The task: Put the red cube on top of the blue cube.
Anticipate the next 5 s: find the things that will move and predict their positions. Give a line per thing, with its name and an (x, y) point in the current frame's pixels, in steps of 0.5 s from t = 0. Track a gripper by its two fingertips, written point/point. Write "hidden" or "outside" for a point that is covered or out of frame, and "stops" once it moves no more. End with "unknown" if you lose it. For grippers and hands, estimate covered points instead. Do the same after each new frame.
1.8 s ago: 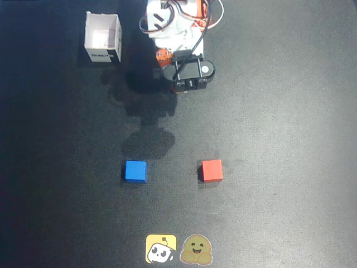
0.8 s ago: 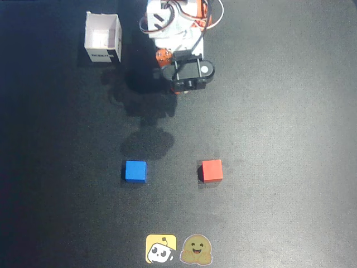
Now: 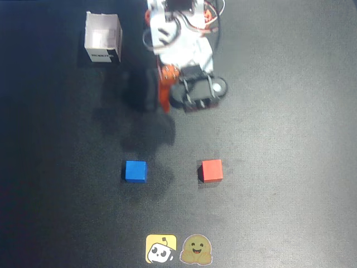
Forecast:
red cube: (212, 171) (212, 171) (212, 171) hidden (212, 171) (212, 171) (212, 171) (212, 171) (210, 169) (208, 166) (180, 159)
gripper: (187, 112)/(184, 99) (200, 142)/(194, 121) (202, 154)/(196, 131) (198, 156)/(193, 128) (211, 167)/(206, 139) (228, 176)/(222, 148) (227, 180)/(221, 152) (224, 178)/(219, 152) (223, 178)/(221, 165) (216, 174)/(214, 161) (197, 172)/(198, 158)

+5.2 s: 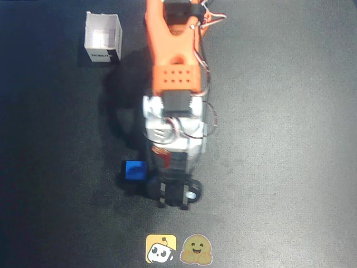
red cube: (168, 157) (156, 154) (143, 151) (133, 151) (132, 158) (132, 161) (133, 165) stops
gripper: (183, 168)/(185, 154) (153, 159)/(158, 145) (140, 155)/(147, 142) (135, 159)/(141, 147) (134, 167)/(140, 154) (133, 174)/(139, 161) (136, 176)/(142, 163) (139, 179)/(147, 158) (140, 179)/(150, 155) (141, 179)/(151, 155) (144, 156)/(146, 149)

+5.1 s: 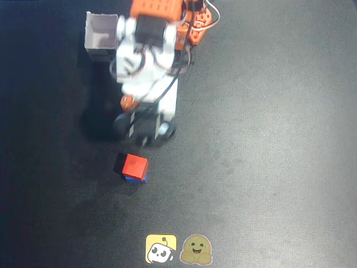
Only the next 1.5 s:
gripper: (145, 149)/(146, 147) (166, 119)/(166, 119) (171, 108)/(171, 108) (171, 100)/(171, 100)

